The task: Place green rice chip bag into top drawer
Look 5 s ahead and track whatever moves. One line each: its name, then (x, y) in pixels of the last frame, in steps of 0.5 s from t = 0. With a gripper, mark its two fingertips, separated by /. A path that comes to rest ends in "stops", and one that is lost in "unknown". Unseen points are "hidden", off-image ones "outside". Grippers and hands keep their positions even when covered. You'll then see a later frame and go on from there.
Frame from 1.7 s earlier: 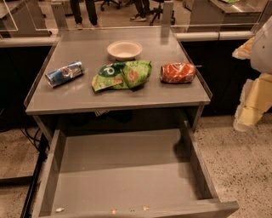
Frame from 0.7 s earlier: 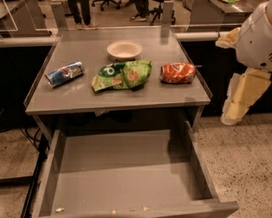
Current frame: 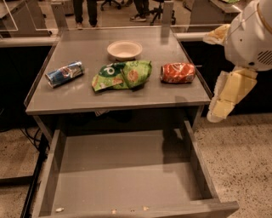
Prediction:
robot gripper: (204, 40)/(213, 120) (182, 36)/(190, 110) (172, 33)/(178, 104) (167, 32)/(170, 100) (162, 30)/(162, 97) (149, 26)/(149, 89) (140, 30)/(142, 89) (131, 46)/(137, 102) (125, 57)/(133, 110) (128, 48)/(134, 98) (129, 48)/(133, 92)

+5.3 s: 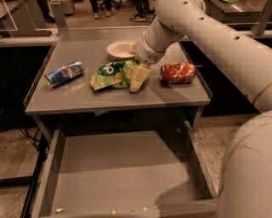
green rice chip bag: (120, 75) (119, 74) (117, 73) (116, 73) (115, 76) (123, 77) (134, 67) (143, 67) (143, 83) (145, 112) (144, 129)
robot gripper: (129, 52)/(133, 90) (130, 54)/(132, 86) (130, 57)/(130, 82) (130, 60)/(129, 80) (128, 61)/(128, 82) (138, 59)/(137, 79) (153, 48)/(150, 71) (163, 48)/(160, 71) (163, 62)/(161, 86) (163, 91)/(163, 114) (161, 108)/(162, 131)

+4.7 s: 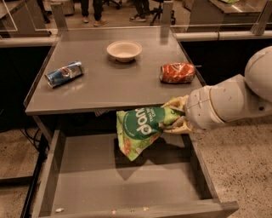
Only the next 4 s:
green rice chip bag: (145, 129) (144, 130) (135, 144) (126, 160) (123, 166) (120, 173) (119, 176) (119, 178) (119, 179)
robot gripper: (163, 107)/(163, 130) (161, 109)/(162, 131) (152, 124)/(153, 145) (142, 141)/(142, 160) (139, 148)/(139, 167) (135, 156)/(135, 174) (134, 159)/(134, 179) (135, 156)/(136, 187) (138, 143)/(142, 202)

